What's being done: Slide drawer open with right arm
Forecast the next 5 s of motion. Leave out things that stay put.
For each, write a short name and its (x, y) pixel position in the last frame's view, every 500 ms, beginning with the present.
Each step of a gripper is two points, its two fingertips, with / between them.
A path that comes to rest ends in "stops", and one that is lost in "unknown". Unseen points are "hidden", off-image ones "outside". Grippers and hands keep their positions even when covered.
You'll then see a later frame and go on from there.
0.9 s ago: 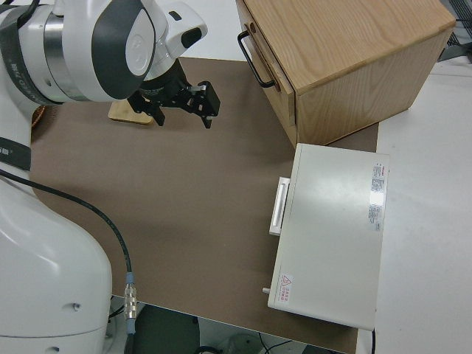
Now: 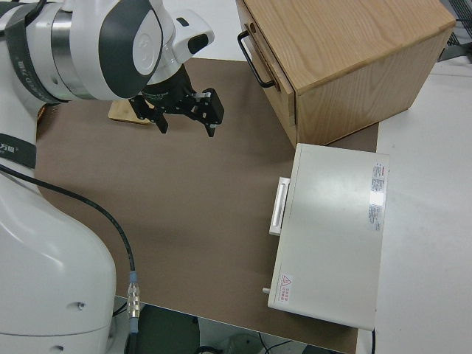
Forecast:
wooden drawer with black handle: (314, 44) (314, 44) (314, 44) (314, 44) (314, 44) (314, 44) (314, 44) (314, 44) (314, 44) (304, 48) (289, 54)
robot's right gripper: (212, 134)/(168, 131) (227, 132)/(184, 132) (235, 104)/(198, 115) (237, 69)/(210, 93) (236, 65)/(221, 92) (228, 58)/(225, 85) (244, 58)/(244, 84) (252, 50)/(254, 76) (258, 57)/(259, 67) (258, 58)/(259, 64) (241, 65)/(242, 70)

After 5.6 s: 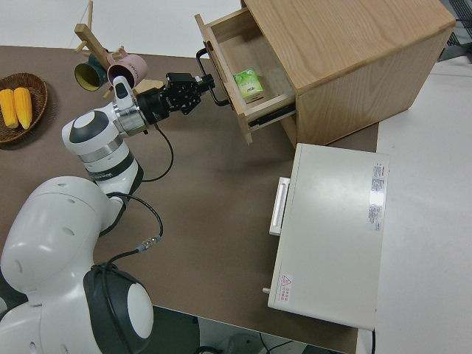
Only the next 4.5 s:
wooden drawer with black handle: (272, 62) (248, 73) (223, 84) stops
robot's right gripper: (208, 80)/(210, 85) (176, 96)/(178, 100) (160, 104)/(163, 108) (154, 102)/(161, 114) (145, 98)/(158, 118) (117, 92)/(127, 112) (110, 105)/(108, 123) (118, 110)/(99, 120) (131, 109)/(100, 110) (179, 102)/(140, 100)

